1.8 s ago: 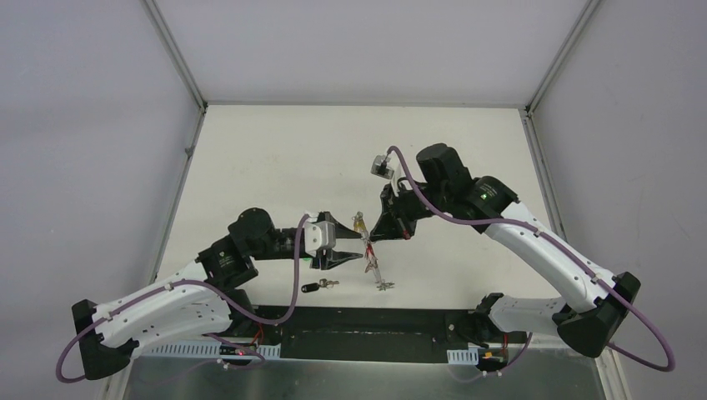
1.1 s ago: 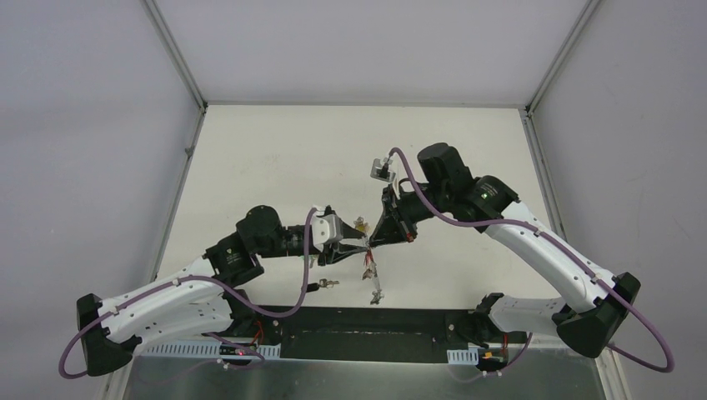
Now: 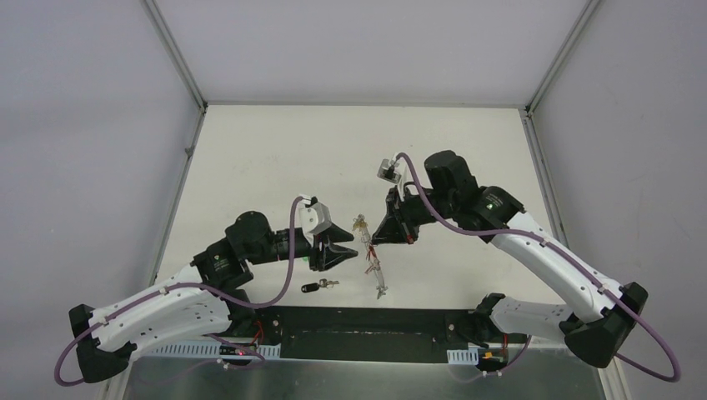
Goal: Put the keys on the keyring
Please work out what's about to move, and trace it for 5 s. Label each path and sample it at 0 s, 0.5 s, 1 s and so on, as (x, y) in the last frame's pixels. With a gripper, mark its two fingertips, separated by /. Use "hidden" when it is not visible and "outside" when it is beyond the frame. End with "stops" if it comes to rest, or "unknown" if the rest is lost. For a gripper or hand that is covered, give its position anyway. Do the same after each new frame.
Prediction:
large metal keyring with tagged keys: (371, 255) (370, 246) (364, 240) (362, 240) (362, 240) (362, 240) (362, 240) (363, 240) (364, 238) (366, 234) (367, 240)
robot's left gripper: (355, 237)/(358, 249) (344, 236)/(357, 254) (323, 232)/(345, 241) (324, 237)/(350, 240) (319, 238)/(339, 230) (326, 253)/(337, 248) (336, 250)/(345, 251) (339, 250)/(347, 252) (341, 251)/(341, 251) (347, 224)/(347, 224) (355, 227)/(355, 227)
robot's right gripper: (373, 240)/(373, 239) (372, 231)/(372, 231) (360, 221)/(382, 213) (382, 230)/(404, 228) (370, 227)/(388, 226) (357, 228)/(368, 227) (374, 235)/(385, 235) (389, 234)/(401, 236) (391, 233)/(403, 235) (391, 220)/(406, 219) (391, 216)/(400, 204)

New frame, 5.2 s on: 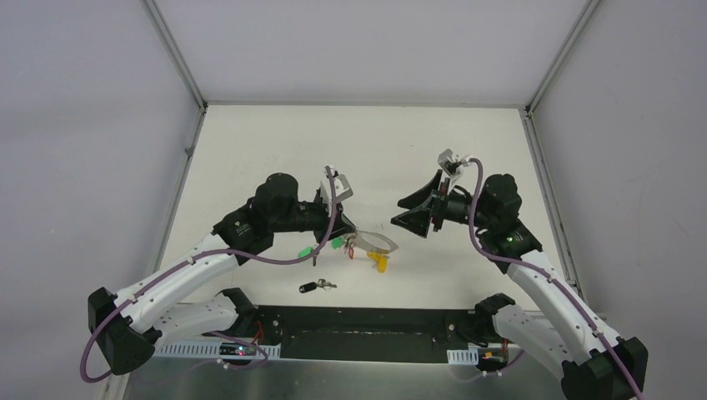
large metal keyring with tagged keys: (369, 242) (372, 246) (373, 248) (370, 246) (370, 246) (366, 239) (367, 234) (369, 229) stops
robot's left gripper: (357, 226)/(357, 226) (368, 228)/(368, 228) (364, 222)/(364, 222) (362, 225)/(362, 225) (361, 228)/(361, 228) (361, 215)/(361, 215) (354, 208)/(354, 208) (351, 206)/(351, 206) (352, 205)/(352, 205) (351, 214)/(351, 214) (348, 218)/(348, 218)
robot's right gripper: (391, 219)/(397, 203) (376, 229)/(378, 216) (366, 236)/(367, 229) (369, 237)/(371, 224) (367, 236)/(370, 221) (364, 234)/(364, 234) (366, 226)/(366, 226) (367, 221)/(367, 221) (369, 218)/(369, 218) (367, 224)/(367, 224) (365, 227)/(365, 227)

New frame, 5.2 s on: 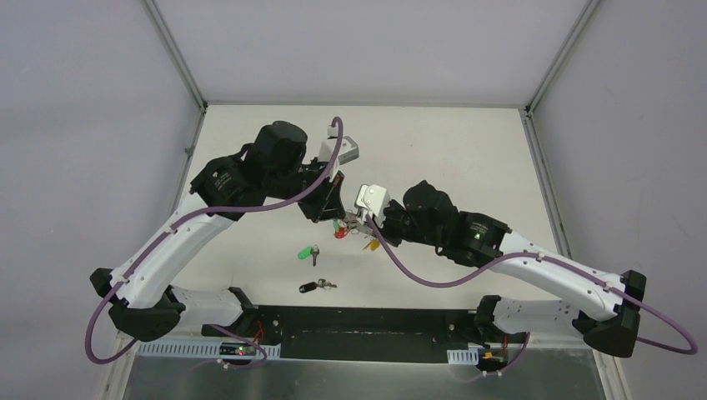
large metal keyring with tagged keys: (368, 225) (367, 222) (367, 213) (374, 235) (378, 243) (380, 246) (380, 245) (380, 244) (379, 242) (378, 240) (369, 248)
robot's left gripper: (346, 214)/(346, 214) (344, 214)/(344, 214) (338, 202)/(341, 206) (320, 207)/(336, 218) (351, 214)/(357, 217) (361, 213)/(369, 214) (362, 212)/(370, 214) (360, 209)/(369, 210) (366, 206)/(370, 206) (369, 204)/(369, 204) (361, 211)/(361, 211)
robot's right gripper: (366, 222)/(366, 221) (366, 219)/(366, 219) (368, 208)/(369, 207) (373, 226)/(374, 226) (377, 234)/(377, 234) (373, 233)/(373, 233) (373, 232)/(373, 232) (373, 232)/(373, 232) (374, 230)/(374, 230) (371, 227)/(372, 227) (364, 238)/(375, 221)

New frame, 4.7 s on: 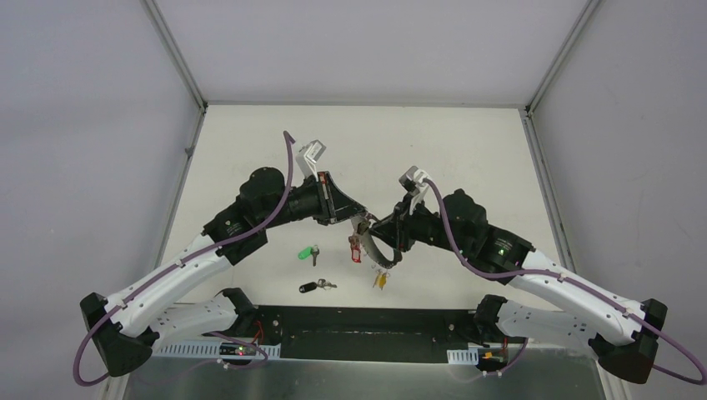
large metal keyring with tagged keys: (377, 240) (363, 256) (353, 267) (348, 266) (344, 263) (340, 263) (351, 261) (351, 262) (351, 263) (350, 264) (350, 257)
robot's left gripper: (366, 206)/(366, 206) (358, 219)/(358, 219) (350, 237)/(350, 237) (351, 239)/(351, 239) (349, 238)/(349, 238) (349, 239)/(349, 239) (341, 230)/(342, 241) (337, 228)/(340, 242) (343, 229)/(345, 241) (348, 234)/(348, 235) (343, 236)/(343, 236)
robot's right gripper: (369, 229)/(372, 227) (367, 241)/(375, 219) (359, 243)/(359, 232) (352, 250)/(350, 237) (346, 247)/(345, 239) (346, 241)/(346, 240) (347, 238)/(347, 237) (348, 239)/(348, 239) (349, 241)/(349, 241) (349, 242)/(349, 242) (351, 242)/(352, 233)

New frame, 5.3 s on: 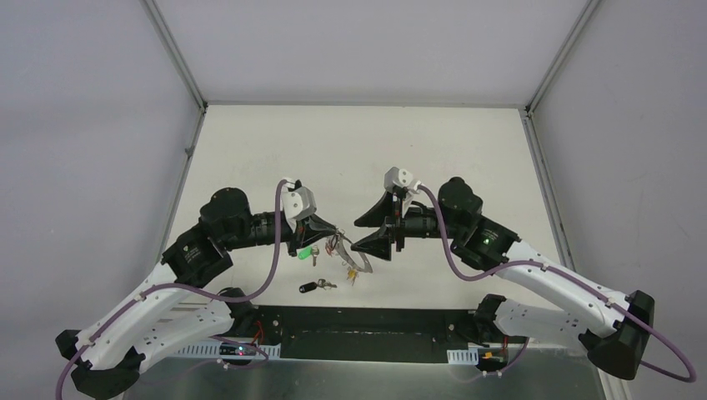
large metal keyring with tagged keys: (350, 252) (352, 250) (352, 248) (352, 248) (358, 249) (365, 249) (372, 252) (382, 257) (391, 263) (393, 264) (398, 266)
robot's left gripper: (338, 228)/(338, 228) (338, 224)/(338, 224) (338, 224)/(338, 224) (339, 224)/(339, 224) (339, 224)/(339, 224) (321, 192)/(340, 221) (316, 192)/(344, 202) (308, 241)/(334, 232) (310, 268)/(321, 266) (314, 265)/(326, 268) (318, 276)/(325, 279)
robot's right gripper: (351, 245)/(354, 224) (343, 238)/(346, 218) (341, 231)/(342, 224) (339, 231)/(342, 220) (340, 226)/(340, 225) (354, 231)/(354, 230) (372, 249)/(372, 248) (378, 257)/(378, 256) (390, 252)/(390, 252) stops

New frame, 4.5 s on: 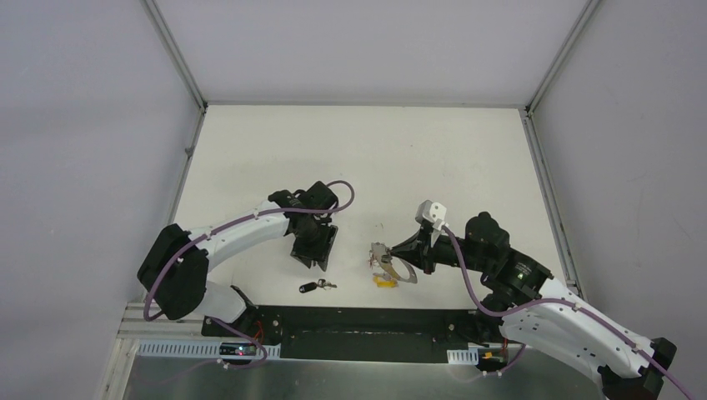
large metal keyring with tagged keys: (393, 264) (398, 266) (400, 266) (402, 265) (403, 265) (397, 262) (384, 262) (378, 264) (376, 266) stops
key with black tag: (317, 286) (317, 286) (317, 286) (319, 282) (323, 269) (328, 253) (329, 250) (347, 249) (352, 253) (357, 256) (359, 259)
robot's left gripper: (314, 265)/(327, 268) (317, 276)/(325, 279) (318, 278)/(324, 281) (319, 282)/(321, 283) (323, 271)/(323, 271) (330, 243)/(330, 243) (331, 239)/(331, 239) (351, 237)/(351, 237) (360, 237)/(360, 237) (363, 243)/(363, 243) (366, 252)/(366, 252)
robot's right gripper: (391, 251)/(391, 250) (394, 251)/(394, 251) (397, 252)/(397, 251) (398, 251)/(398, 250) (400, 252)/(400, 252) (390, 248)/(390, 248) (377, 248)/(377, 248) (368, 251)/(368, 250) (366, 256)/(366, 256) stops

